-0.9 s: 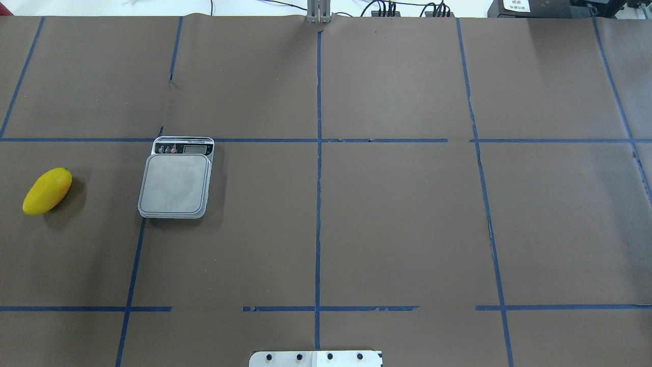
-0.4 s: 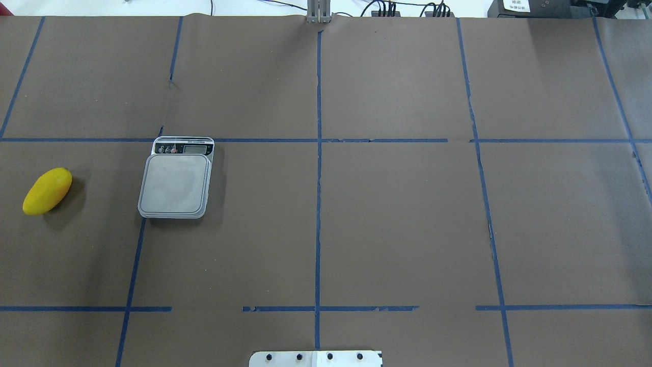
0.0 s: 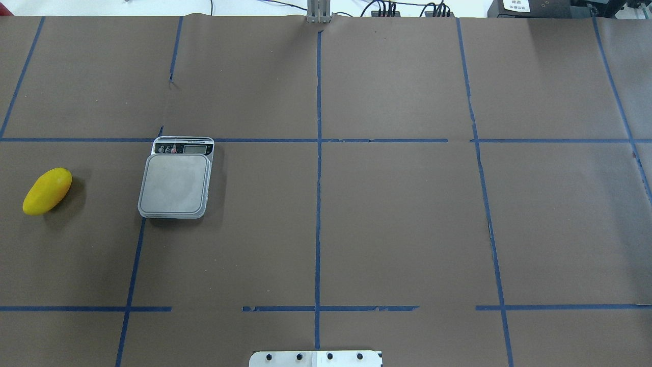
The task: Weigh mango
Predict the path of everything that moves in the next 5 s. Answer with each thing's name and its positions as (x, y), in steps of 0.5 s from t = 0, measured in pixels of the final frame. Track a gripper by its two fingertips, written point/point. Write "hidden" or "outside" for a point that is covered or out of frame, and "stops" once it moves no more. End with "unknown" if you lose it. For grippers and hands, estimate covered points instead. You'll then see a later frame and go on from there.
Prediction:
yellow mango: (47, 192) (47, 192) (47, 192) (47, 192) (47, 192) (46, 191) (31, 183) hidden (0, 98) (63, 125) (131, 155)
black robot gripper: outside outside outside (54, 187)/(15, 178) (61, 188)/(23, 180) (66, 189)/(35, 181) (53, 181)/(21, 174) outside outside (102, 125)/(61, 117) (154, 150)/(122, 144)

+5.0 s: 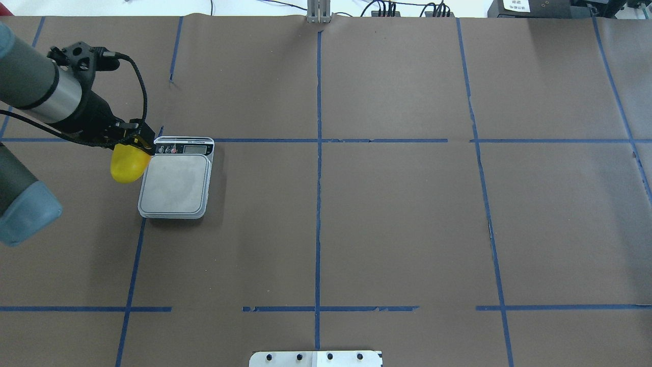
yellow mango: (131, 155) (159, 172) (167, 176) stops
black robot gripper: (154, 150)/(122, 144) (177, 168)/(149, 162) (185, 171)/(154, 165) (178, 166)/(143, 158) (88, 118)/(52, 107) (37, 91)/(0, 77) outside outside outside outside outside

